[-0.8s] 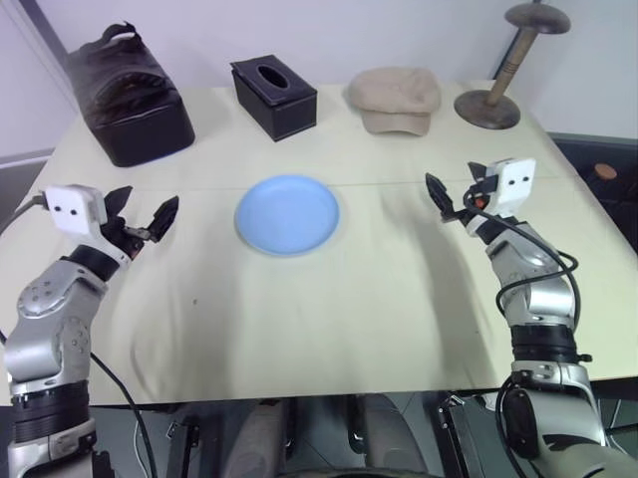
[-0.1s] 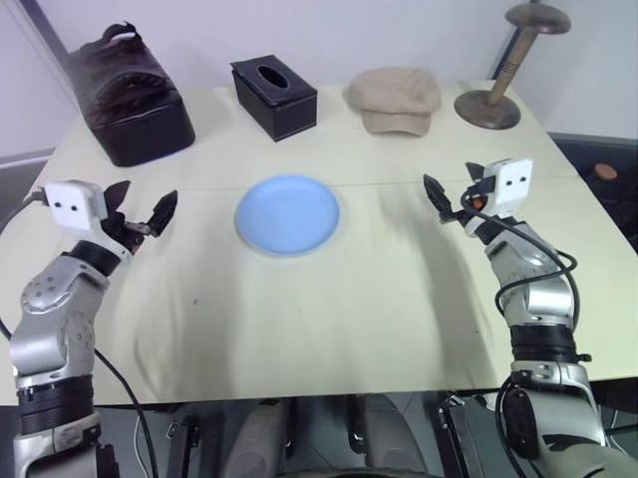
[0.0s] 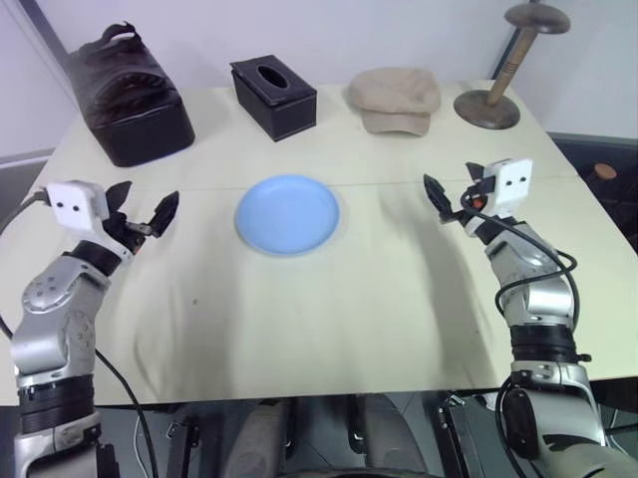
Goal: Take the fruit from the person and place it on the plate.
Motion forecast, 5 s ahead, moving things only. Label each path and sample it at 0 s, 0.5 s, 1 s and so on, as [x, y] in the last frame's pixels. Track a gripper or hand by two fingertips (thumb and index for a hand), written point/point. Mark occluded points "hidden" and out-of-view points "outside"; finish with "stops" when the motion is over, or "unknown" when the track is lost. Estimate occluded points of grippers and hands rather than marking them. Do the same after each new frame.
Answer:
green apple: hidden hidden hidden [335, 84] [269, 108] [220, 128] [215, 136] [217, 145] [228, 157] [280, 184] [279, 197]
left gripper: [132, 181]/[178, 191] [133, 179]/[180, 189] [134, 178]/[181, 188] [136, 173]/[181, 184] [134, 167]/[180, 181] [140, 156]/[185, 174] [173, 136]/[214, 160] [202, 135]/[238, 157] [219, 143]/[251, 168] [277, 172]/[298, 196] [267, 140]/[294, 168]
right gripper: [424, 174]/[466, 162] [423, 175]/[465, 163] [423, 176]/[465, 164] [422, 177]/[464, 165] [403, 187]/[437, 167] [386, 195]/[413, 169] [379, 195]/[406, 171] [380, 196]/[410, 174] [380, 196]/[410, 175] [379, 208]/[410, 189] [383, 205]/[415, 187]
human hand: outside outside outside [325, 43]/[300, 79] [261, 77]/[254, 98] [212, 102]/[219, 112] [206, 110]/[215, 120] [206, 119]/[218, 129] [284, 123]/[292, 131] outside outside

